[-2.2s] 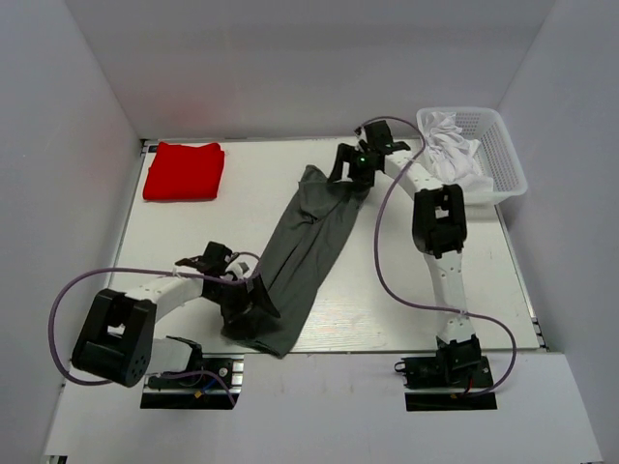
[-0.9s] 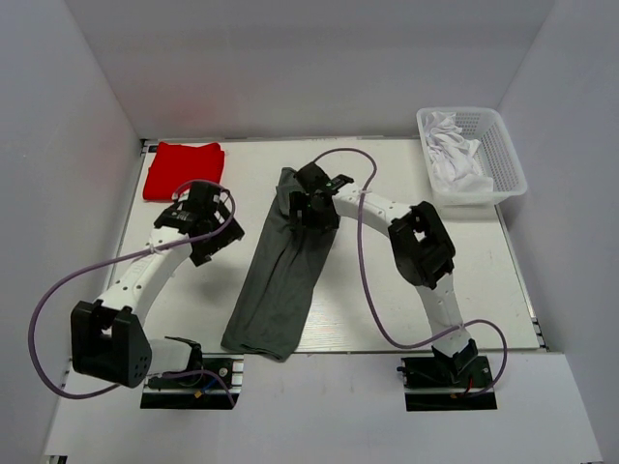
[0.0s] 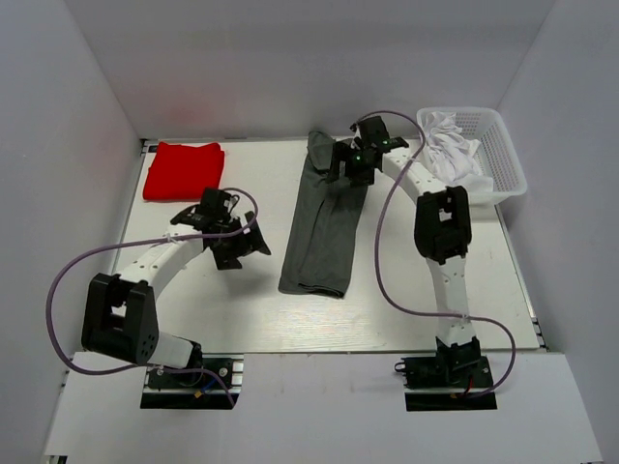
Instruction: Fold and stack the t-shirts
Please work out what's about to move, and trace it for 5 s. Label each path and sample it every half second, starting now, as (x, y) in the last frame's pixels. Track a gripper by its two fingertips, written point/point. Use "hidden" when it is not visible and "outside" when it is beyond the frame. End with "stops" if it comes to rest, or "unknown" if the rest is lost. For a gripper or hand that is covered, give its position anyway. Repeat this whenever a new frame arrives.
dark grey t-shirt: (327, 217) (327, 217) (327, 217) (327, 217) (327, 220) (329, 200) (330, 194) stops
robot's left gripper: (243, 266)/(269, 253) (260, 292)/(285, 284) (274, 291)/(290, 287) (289, 288)/(289, 288) (288, 290)/(288, 290) (314, 222)/(314, 222) (307, 185)/(307, 185) (308, 188)/(308, 188) (290, 170)/(311, 158) (266, 233)/(289, 222) (251, 249)/(277, 238)
robot's right gripper: (326, 182)/(349, 185) (333, 271)/(356, 276) (326, 284)/(347, 294) (337, 293)/(337, 293) (338, 295)/(338, 295) (338, 231)/(338, 231) (351, 200)/(351, 200) (354, 194)/(354, 194) (355, 162)/(373, 173) (325, 197)/(343, 201) (312, 196)/(332, 198)

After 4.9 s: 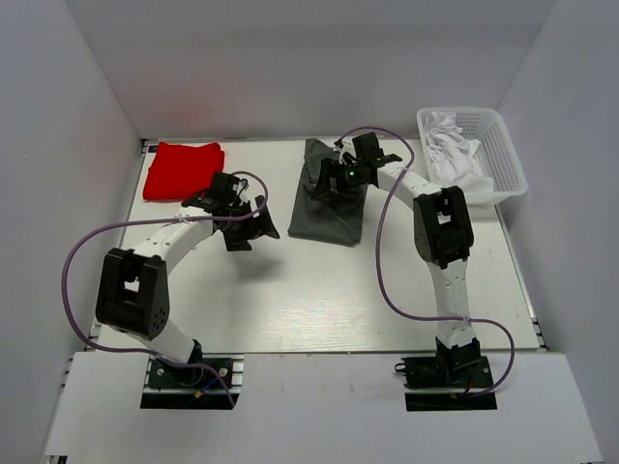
dark grey t-shirt: (330, 194) (330, 194) (330, 194) (330, 194) (330, 194) (331, 193) (322, 224) (320, 264) (320, 265) (320, 258) (322, 256)
robot's left gripper: (253, 248)/(278, 237) (251, 252)/(277, 242) (262, 235)/(287, 226) (284, 226)/(303, 220) (290, 234)/(301, 231) (297, 233)/(297, 233) (288, 257)/(288, 257) (280, 265)/(280, 265) (283, 238)/(283, 238) (292, 222)/(292, 222) (283, 197)/(308, 186)
robot's right gripper: (312, 198)/(331, 201) (315, 169)/(337, 170) (341, 190)/(366, 191) (345, 237)/(367, 244) (341, 235)/(358, 242) (351, 242)/(351, 242) (355, 262)/(355, 262) (364, 270)/(364, 270) (364, 251)/(364, 251) (367, 245)/(367, 245) (362, 212)/(381, 225)

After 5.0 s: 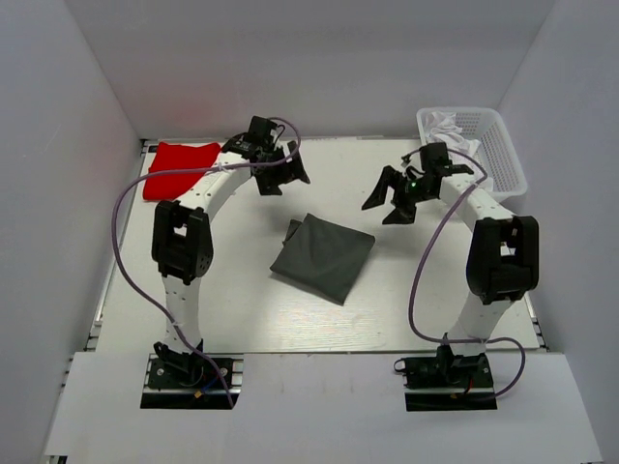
dark grey t-shirt: (322, 256) (322, 256) (322, 256) (322, 256) (325, 248) (321, 249) (317, 248) stops
robot's left gripper: (283, 193)/(309, 183) (293, 206)/(317, 202) (301, 220)/(313, 220) (308, 220)/(308, 220) (303, 206)/(303, 206) (288, 212)/(288, 212) (281, 215)/(281, 215) (257, 203)/(284, 193) (285, 217)/(308, 207) (277, 214)/(299, 204) (253, 189)/(279, 178)
robot's right gripper: (363, 208)/(382, 221) (370, 229)/(392, 240) (360, 241)/(379, 250) (366, 241)/(366, 241) (368, 228)/(368, 228) (362, 224)/(362, 224) (353, 216)/(357, 218) (343, 194)/(363, 201) (324, 200)/(336, 208) (327, 210)/(338, 221) (326, 192)/(340, 195)

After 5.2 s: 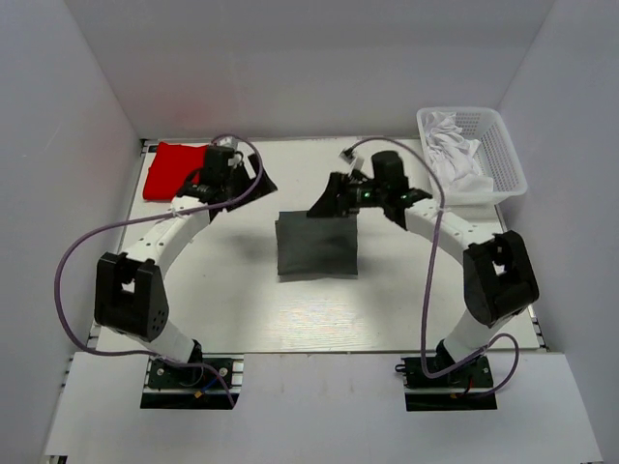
dark grey t-shirt: (317, 245) (316, 246) (317, 246) (317, 245) (314, 233) (279, 194) (250, 178) (220, 161) (209, 156) (201, 158) (195, 162)
robot's left gripper: (250, 200)/(276, 188) (257, 230)/(281, 218) (268, 248)/(293, 241) (295, 248)/(301, 248) (292, 226)/(292, 226) (265, 178)/(265, 178) (221, 154)/(221, 154) (203, 146)/(204, 146) (200, 142)/(201, 142) (184, 143)/(184, 143) (181, 147)/(182, 147)
robot's right gripper: (308, 213)/(321, 213) (301, 261)/(313, 266) (305, 227)/(317, 224) (332, 225)/(350, 223) (358, 220)/(382, 220) (369, 221)/(395, 223) (371, 221)/(397, 226) (368, 222)/(393, 229) (368, 220)/(392, 227) (364, 220)/(388, 229) (359, 213)/(383, 222)

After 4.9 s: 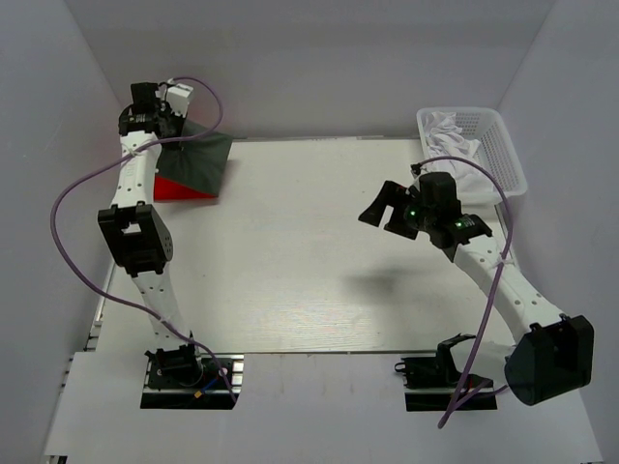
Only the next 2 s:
dark grey t-shirt: (194, 159) (196, 169) (188, 169) stops
robot's left gripper: (179, 143)/(179, 143) (178, 158)/(179, 158) (151, 151)/(178, 157) (152, 150)/(181, 152) (242, 169)/(269, 170)

